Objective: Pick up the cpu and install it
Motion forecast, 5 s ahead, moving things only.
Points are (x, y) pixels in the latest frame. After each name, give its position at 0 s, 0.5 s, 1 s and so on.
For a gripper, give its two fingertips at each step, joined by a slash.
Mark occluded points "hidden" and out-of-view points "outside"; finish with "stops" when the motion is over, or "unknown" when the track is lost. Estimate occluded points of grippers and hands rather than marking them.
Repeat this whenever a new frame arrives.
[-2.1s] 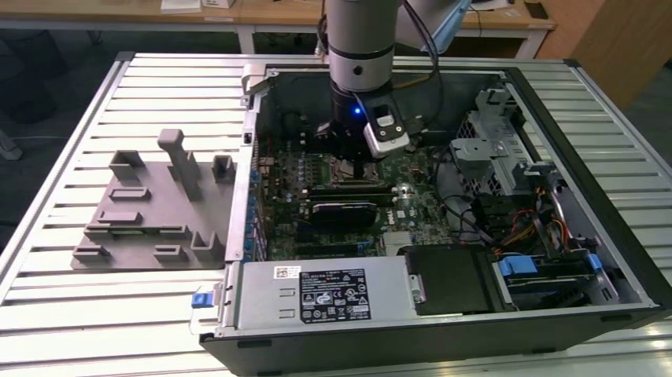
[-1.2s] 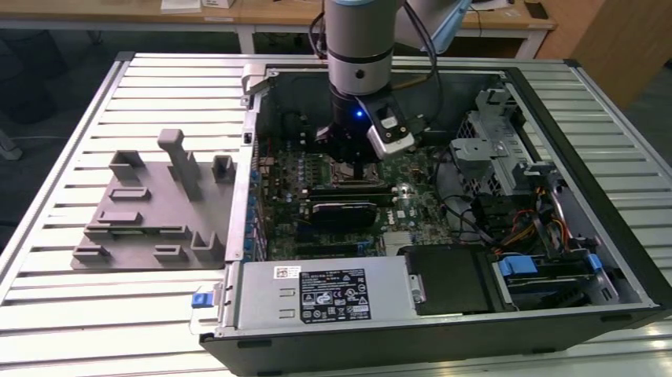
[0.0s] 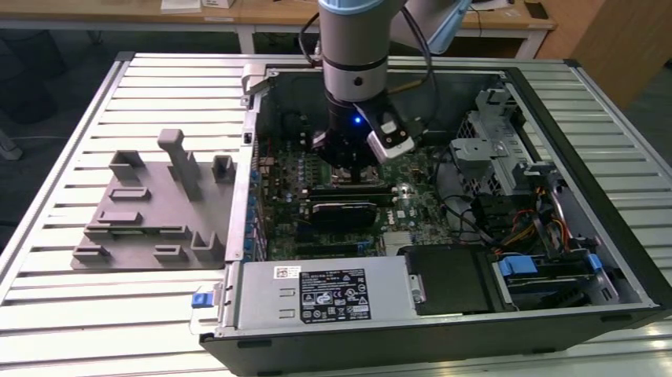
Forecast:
gripper: (354, 184)/(354, 184) (353, 185)/(353, 185) (353, 185)/(353, 185) (346, 186)/(346, 186) (343, 188)/(342, 188) stops

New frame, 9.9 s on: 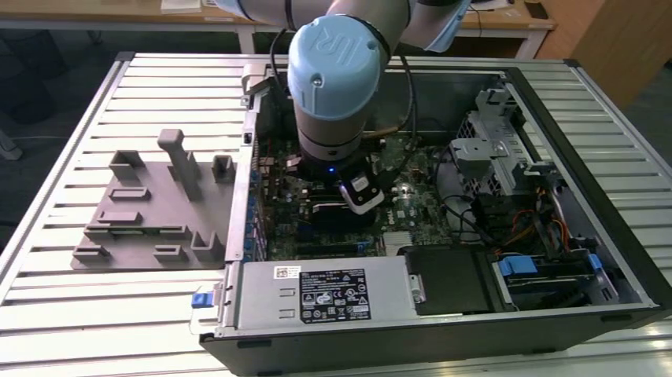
gripper: (328, 186)/(327, 186) (328, 184)/(328, 184) (328, 181)/(328, 181) (328, 179)/(328, 179) (329, 181)/(328, 181) (330, 179)/(330, 179) (333, 175)/(332, 175) (337, 174)/(336, 174) (341, 174)/(341, 174) (347, 173)/(347, 173) (352, 171)/(352, 171)

